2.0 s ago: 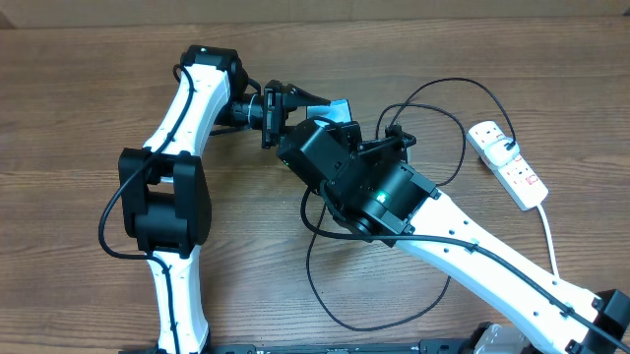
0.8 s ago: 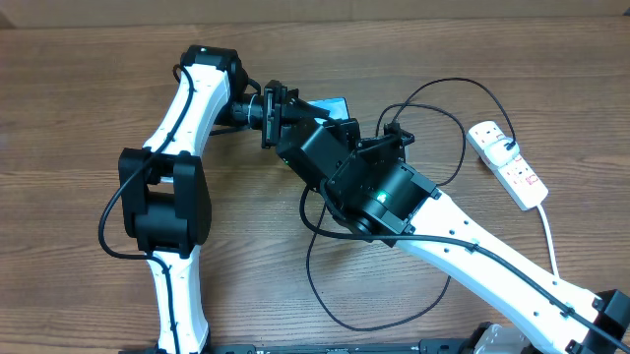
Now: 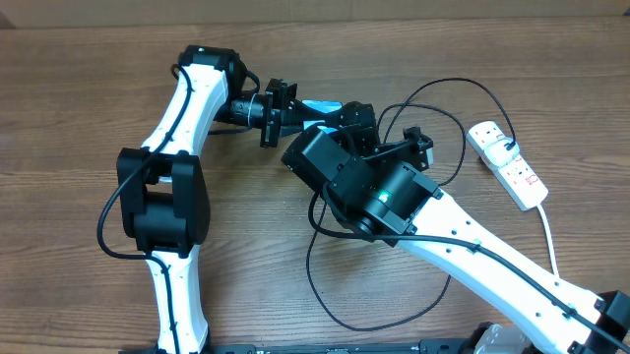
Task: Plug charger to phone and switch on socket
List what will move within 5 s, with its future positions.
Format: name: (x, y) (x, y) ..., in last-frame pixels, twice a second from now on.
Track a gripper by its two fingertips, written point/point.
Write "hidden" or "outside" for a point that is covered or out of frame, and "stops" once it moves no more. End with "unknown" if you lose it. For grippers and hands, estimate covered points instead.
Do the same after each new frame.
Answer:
blue-screen smartphone: (321, 136) (305, 125) (237, 103) (218, 115) (212, 118) stops
robot's left gripper: (323, 120)/(323, 119) (303, 123)/(303, 123) (226, 103)/(226, 103) (205, 109)/(205, 109) stops
robot's right gripper: (358, 111)/(371, 163) (392, 104)/(432, 143) (363, 137)/(403, 158) (330, 181)/(369, 190) (316, 184)/(345, 190) (323, 187)/(346, 192) (327, 194)/(344, 197) (329, 195)/(339, 197) (330, 196)/(337, 198) stops

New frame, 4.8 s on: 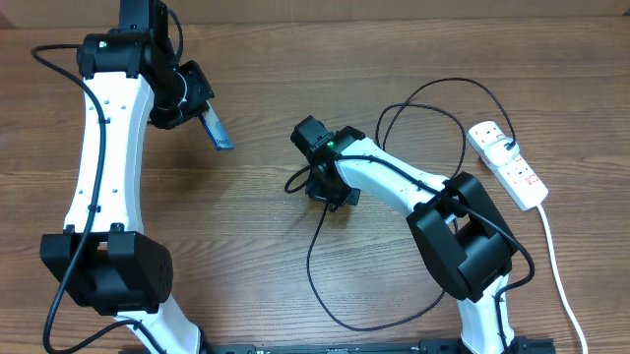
blue-screen smartphone: (212, 118) (212, 118) (212, 118) (220, 105) (238, 89) (260, 76) (279, 67) (283, 72) stops
black charger cable: (408, 195) (408, 195) (408, 195) (408, 194) (406, 190) (402, 185) (400, 180) stops
robot's left gripper: (203, 110)/(203, 110) (203, 110)/(203, 110) (203, 110)/(203, 110) (204, 109)/(204, 109) (258, 73)/(258, 72) (275, 61)/(275, 61) (278, 68)/(278, 68) (287, 74)/(287, 74) stops
robot's right gripper: (330, 197)/(333, 198) (329, 197)/(332, 198) (330, 196)/(333, 197) (331, 196)/(331, 196) (316, 175)/(316, 175) (297, 163)/(297, 163) (299, 160)/(299, 160) (301, 159)/(301, 159) (299, 158)/(299, 158) (298, 156)/(298, 156) (297, 153)/(297, 153)

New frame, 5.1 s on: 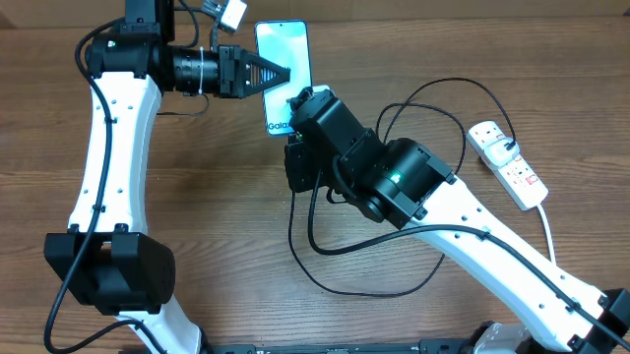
blue-screen smartphone: (285, 77) (281, 79) (282, 85) (281, 110) (309, 147) (310, 150) (303, 155) (298, 157) (298, 162) stops
black charger cable: (399, 180) (398, 180) (398, 181) (394, 185) (396, 198) stops
robot's left gripper: (286, 76)/(286, 76) (283, 78)/(283, 78) (283, 83)/(283, 83) (281, 110)/(282, 110) (308, 143)/(309, 143) (311, 148)/(311, 148) (302, 152)/(302, 152) (299, 156)/(301, 155) (291, 164)/(302, 161) (268, 167)/(306, 160) (218, 92)/(266, 80)
robot's right gripper: (296, 153)/(296, 153) (293, 154)/(293, 154) (281, 151)/(303, 146) (318, 141)/(372, 144) (400, 130)/(452, 150) (414, 125)/(465, 148) (412, 124)/(463, 146) (412, 124)/(463, 147) (412, 124)/(462, 147) (413, 125)/(463, 148) (498, 126)/(542, 160)

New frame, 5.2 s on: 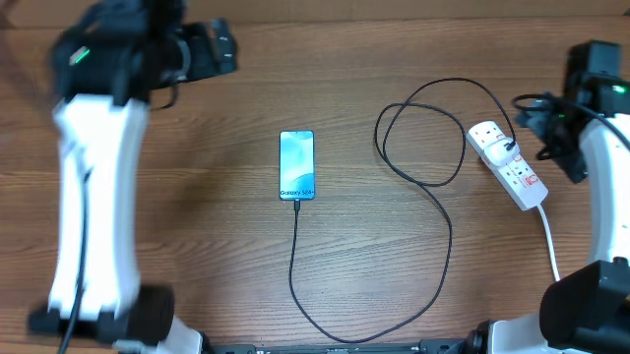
robot's left gripper: (169, 63)/(226, 47) (131, 70)/(194, 51) stops
robot's right gripper: (533, 127)/(572, 167) (547, 130)/(590, 162) (544, 143)/(590, 169) (530, 153)/(575, 175) (525, 153)/(568, 175) (522, 157)/(564, 179) stops

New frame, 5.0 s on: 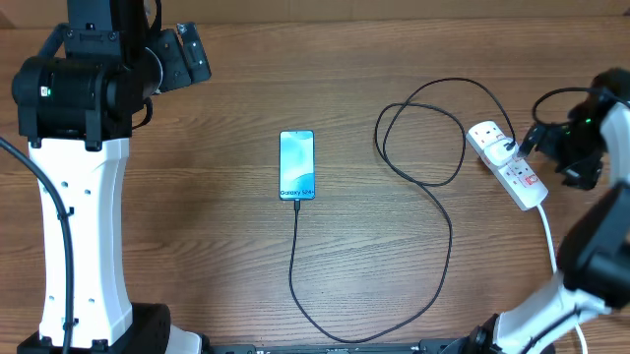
robot's right gripper: (522, 153)/(565, 179) (538, 141)/(596, 168) (506, 216)/(562, 240) (504, 216)/(560, 240) (479, 212)/(533, 221) (467, 221)/(526, 214) (459, 210)/(519, 196) (452, 198)/(512, 183) (443, 199)/(499, 184) (438, 204)/(490, 192) (444, 202)/(495, 193)

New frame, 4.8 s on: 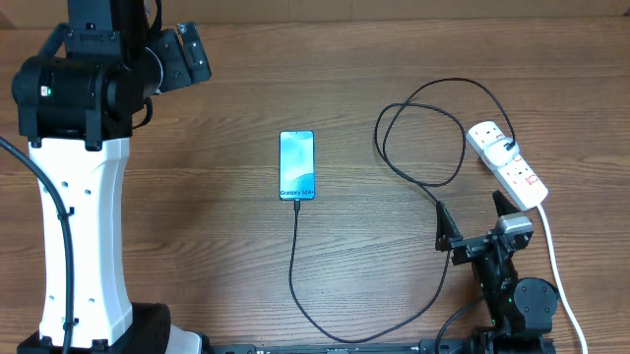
robot's left gripper: (129, 70)/(193, 51) (129, 70)/(193, 51) (129, 70)/(193, 51) (130, 75)/(193, 56) (127, 113)/(192, 98) (120, 171)/(185, 156) (126, 198)/(189, 187) (134, 218)/(195, 211) (139, 207)/(199, 203) (141, 202)/(201, 200) (135, 194)/(196, 193)

